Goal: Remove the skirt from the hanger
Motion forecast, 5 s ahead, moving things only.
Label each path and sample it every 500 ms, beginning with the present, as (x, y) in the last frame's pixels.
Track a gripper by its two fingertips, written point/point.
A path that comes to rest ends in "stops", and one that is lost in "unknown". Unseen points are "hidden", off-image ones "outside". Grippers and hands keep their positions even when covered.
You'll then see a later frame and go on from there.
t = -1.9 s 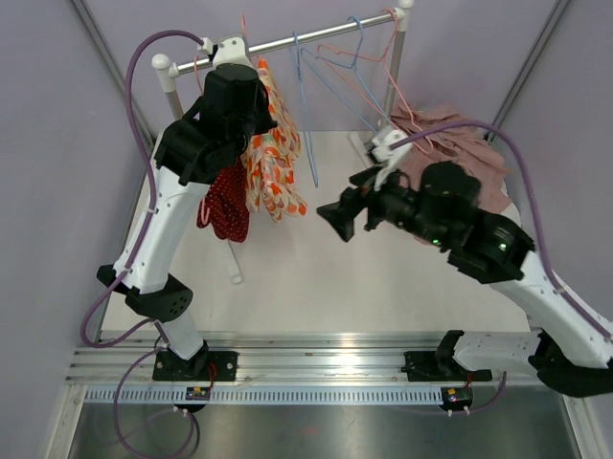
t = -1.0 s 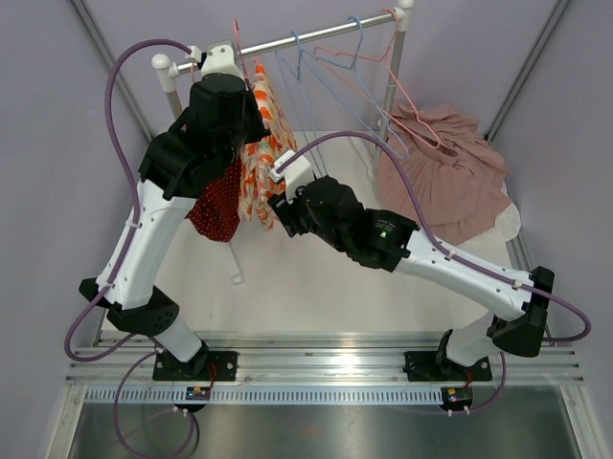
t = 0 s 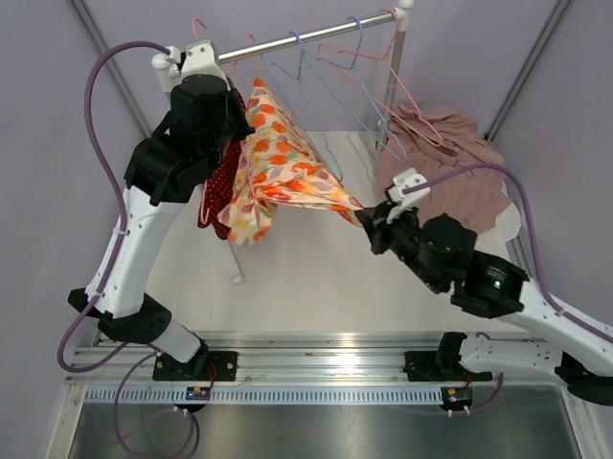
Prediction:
orange floral skirt: (276, 170) (368, 244) (417, 199) (456, 112) (460, 140) (436, 155) stops
pink wire hanger: (216, 115) (213, 110) (221, 125) (226, 129) (229, 125) (235, 118) (262, 102) (277, 118) (283, 118) (287, 117) (283, 114)
robot's left gripper: (241, 111)/(241, 111) (224, 107)/(225, 107) (232, 121)/(232, 121) (236, 127)/(236, 127) (238, 127)/(239, 127) (242, 116)/(243, 116) (266, 98)/(266, 98) (275, 121)/(286, 120) (223, 120)/(262, 115) (195, 148)/(232, 142) (218, 131)/(218, 131)
robot's right gripper: (357, 208)/(357, 208) (427, 222)/(427, 222) (445, 146)/(445, 146) (552, 11)/(552, 11) (532, 12)/(532, 12) (453, 95)/(484, 110) (449, 140)/(479, 158) (443, 161)/(472, 178) (445, 167)/(475, 183) (445, 172)/(476, 188) (433, 171)/(464, 180)

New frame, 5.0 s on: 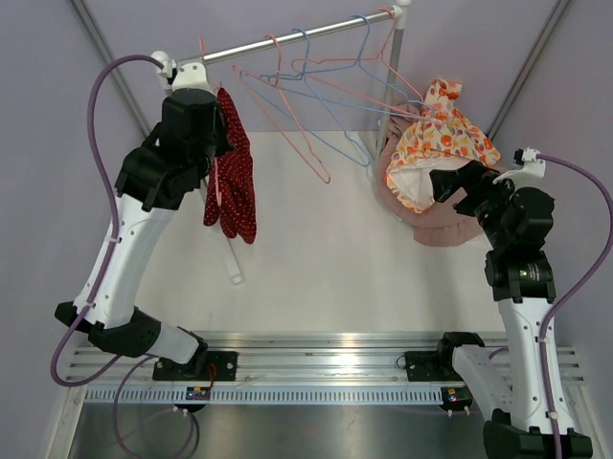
red polka-dot skirt: (231, 172) (230, 165) (229, 167) (243, 182) (291, 211) (437, 286) (408, 193) (476, 196) (464, 192) (431, 126) (433, 151)
pink wire hanger: (283, 115) (285, 105) (289, 108) (287, 111) (290, 112) (283, 110) (290, 96) (277, 107) (279, 107) (276, 109) (288, 105)
pink wire hanger: (213, 126) (213, 105) (209, 107) (202, 110) (195, 110) (203, 107) (225, 96) (235, 118) (241, 117) (231, 115) (237, 119)
white and silver clothes rack: (285, 115) (285, 115) (285, 115) (285, 115) (285, 115) (285, 113) (278, 105) stops
robot's left gripper: (218, 131)/(218, 131) (218, 106)/(218, 106) (217, 110)/(217, 109) (205, 113)/(205, 113) (191, 112)/(191, 112) (199, 105)/(199, 105) (226, 98)/(226, 98) (234, 121)/(236, 120) (224, 121)/(240, 118) (209, 122)/(239, 117) (202, 123)/(242, 116)
robot's right gripper: (433, 171)/(464, 180) (281, 177)/(312, 153) (227, 217)/(254, 196) (254, 212)/(254, 212) (370, 247)/(370, 247) (437, 226)/(437, 226) (475, 146)/(475, 146) (535, 89)/(535, 89) (528, 29)/(528, 29) (527, 46)/(527, 46) (463, 84)/(463, 84)

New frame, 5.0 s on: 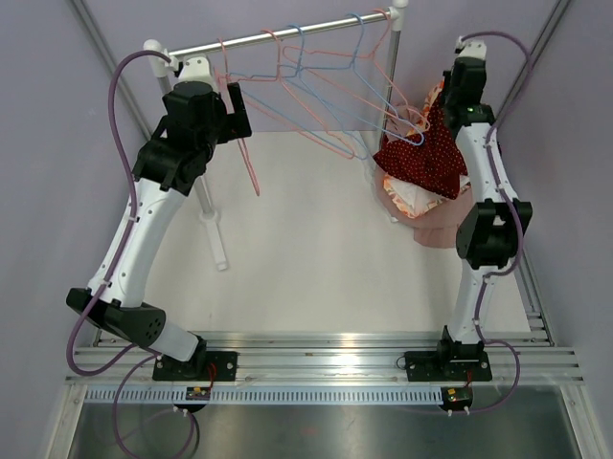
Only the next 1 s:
pink wire hanger: (238, 120) (244, 112) (244, 109)
robot's left gripper: (202, 123)/(242, 116) (189, 119)/(231, 112) (179, 183)/(219, 182)
robot's right gripper: (456, 95)/(456, 95) (433, 123)/(467, 131) (440, 176)/(472, 187)

